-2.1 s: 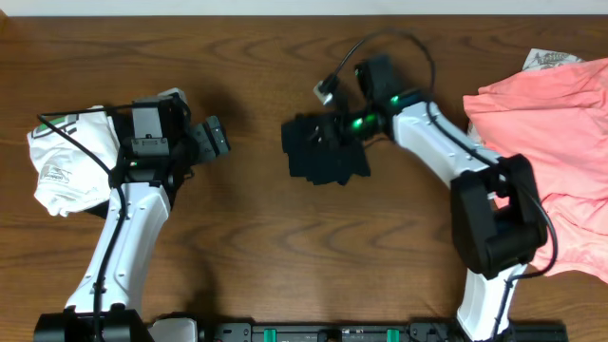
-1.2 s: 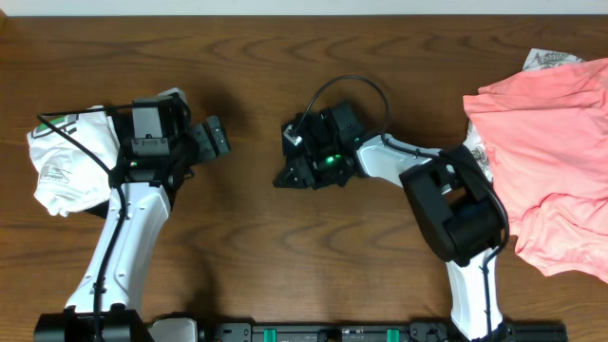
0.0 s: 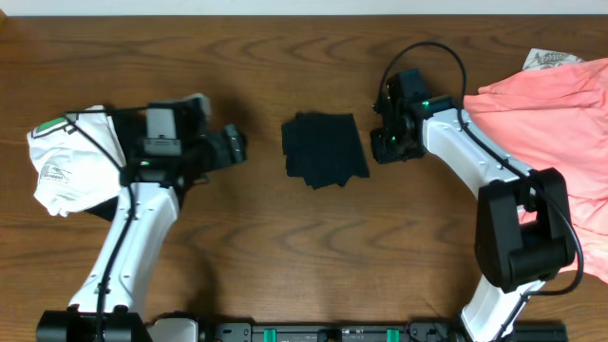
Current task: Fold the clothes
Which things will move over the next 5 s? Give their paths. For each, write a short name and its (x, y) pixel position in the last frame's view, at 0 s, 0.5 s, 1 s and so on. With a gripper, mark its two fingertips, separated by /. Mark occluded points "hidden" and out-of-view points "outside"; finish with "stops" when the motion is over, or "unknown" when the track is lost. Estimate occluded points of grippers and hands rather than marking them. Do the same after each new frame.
folded black garment: (324, 149) (324, 149) (324, 149) (324, 149) (324, 149) (324, 149) (326, 149) (323, 150) (318, 148) (311, 144) (304, 140)
robot's left gripper: (214, 148)/(247, 139) (281, 170)/(298, 170) (299, 176)/(319, 178) (298, 180)/(319, 181) (300, 173)/(323, 175) (311, 176)/(334, 178) (315, 175)/(325, 176) (304, 178)/(305, 178) (298, 169)/(299, 169) (296, 149)/(297, 149) (290, 133)/(291, 133)
robot's right gripper: (374, 153)/(387, 151) (357, 138)/(370, 136) (346, 140)/(359, 137) (346, 142)/(358, 139) (346, 142)/(358, 139) (346, 142)/(359, 139) (346, 143)/(359, 140) (342, 146)/(364, 141) (339, 143)/(358, 137) stops

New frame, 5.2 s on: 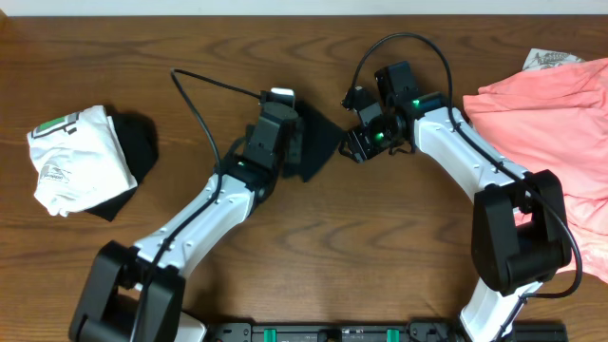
folded black garment: (301, 139) (283, 132) (270, 128) (267, 126) (263, 125) (262, 124) (262, 124) (263, 124) (265, 125) (270, 126) (277, 127)
robot's left gripper: (280, 123)/(281, 123) (266, 126)/(267, 127) (234, 107)/(235, 107) (237, 102)/(238, 102) (238, 100)/(240, 100) (239, 100)/(240, 100) (245, 96)/(246, 96) (236, 99)/(237, 99) (236, 99)/(244, 100) (230, 104)/(246, 108) (229, 106)/(245, 109)
robot's right gripper: (340, 149)/(358, 140) (334, 148)/(351, 137) (312, 144)/(328, 130) (289, 121)/(304, 110) (286, 107)/(301, 98) (286, 126)/(298, 119) (291, 126)/(300, 121) (292, 127)/(301, 122) (297, 131)/(305, 128) (304, 134)/(312, 132) (312, 136)/(320, 135)

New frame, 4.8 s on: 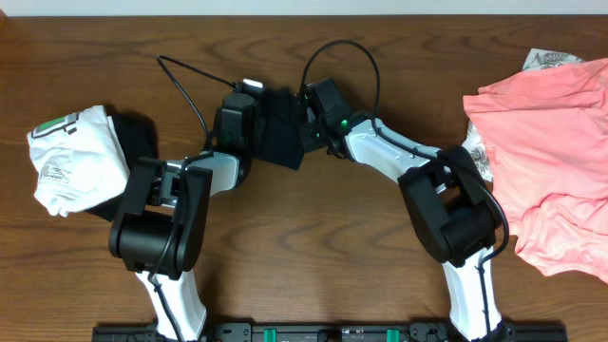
folded black garment: (273, 126) (283, 127) (299, 144) (315, 161) (332, 178) (332, 178) (332, 178) (339, 177) (347, 176) (356, 175) (359, 175)
robot's left gripper: (231, 106)/(247, 109) (224, 106)/(240, 109) (221, 114)/(238, 116) (233, 116)/(251, 118) (254, 142)/(280, 144) (292, 157)/(307, 158) (296, 166)/(311, 168) (295, 170)/(310, 172) stops
robot's right gripper: (306, 135)/(314, 133) (318, 135)/(326, 134) (334, 169)/(338, 170) (349, 193)/(349, 193) (350, 148)/(364, 148) (338, 149)/(349, 149) (342, 161)/(350, 161) (346, 165)/(356, 165) (349, 164)/(368, 165) (356, 161)/(377, 164) (357, 162)/(381, 167)

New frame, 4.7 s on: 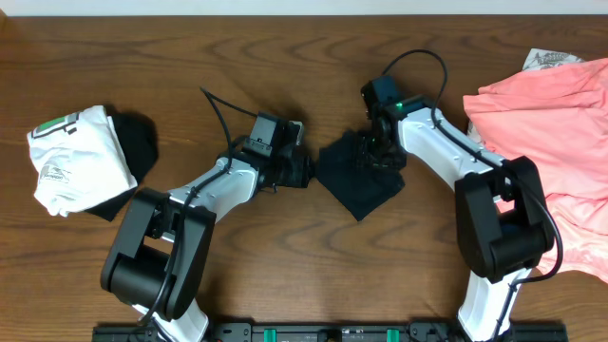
folded black garment: (359, 175) (360, 175) (360, 175) (343, 176) (337, 177) (338, 178) (338, 178) (339, 178) (334, 179) (326, 180) (311, 179)
robot's left gripper: (292, 170)/(311, 172) (291, 170)/(310, 172) (291, 170)/(317, 170) (295, 174)/(321, 171) (295, 177)/(321, 173) (292, 187)/(319, 178) (297, 177)/(324, 168) (312, 172)/(313, 171) (310, 169)/(311, 169) (292, 170)/(293, 170) (276, 172)/(277, 171)
robot's right gripper: (358, 162)/(380, 166) (356, 163)/(381, 167) (352, 166)/(378, 167) (335, 163)/(359, 166) (323, 164)/(347, 169) (327, 163)/(350, 169) (327, 164)/(350, 170) (326, 165)/(349, 170) (324, 165)/(350, 172) (321, 167)/(347, 176) (343, 157)/(370, 168)

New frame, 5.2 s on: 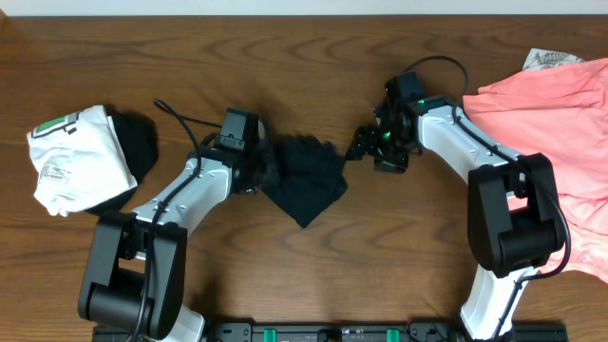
folded black garment: (303, 179) (303, 179) (308, 180) (313, 181) (234, 161) (167, 135) (140, 127) (118, 140) (95, 153) (86, 159) (86, 160)
robot's left gripper: (265, 175)/(282, 169) (263, 175)/(283, 169) (275, 170)/(291, 165) (285, 171)/(286, 170) (204, 153)/(205, 152) (150, 113)/(151, 112) (117, 111)/(118, 111) (71, 129)/(73, 129) (48, 154)/(49, 153) (23, 180)/(62, 148) (40, 151)/(45, 147)

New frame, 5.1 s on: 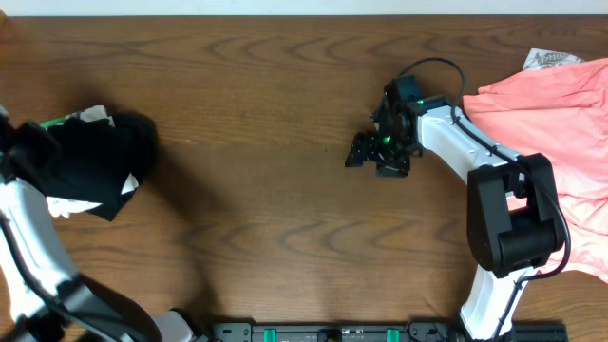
robot's left gripper: (33, 142)/(34, 141) (54, 141)/(55, 141) (73, 153)/(74, 152) (74, 149)/(75, 148) (18, 134)/(60, 119) (23, 169)/(61, 156) (33, 165)/(73, 150) (34, 101)/(89, 102) (71, 128)/(116, 137) (47, 107)/(98, 111) (94, 114)/(144, 104)
robot's right gripper: (347, 163)/(376, 172) (347, 165)/(376, 174) (348, 165)/(377, 174) (348, 167)/(377, 176) (345, 168)/(374, 177) (345, 168)/(375, 177) (345, 169)/(375, 178) (345, 168)/(375, 176) (344, 168)/(375, 176) (342, 157)/(373, 163) (379, 99)/(417, 106)

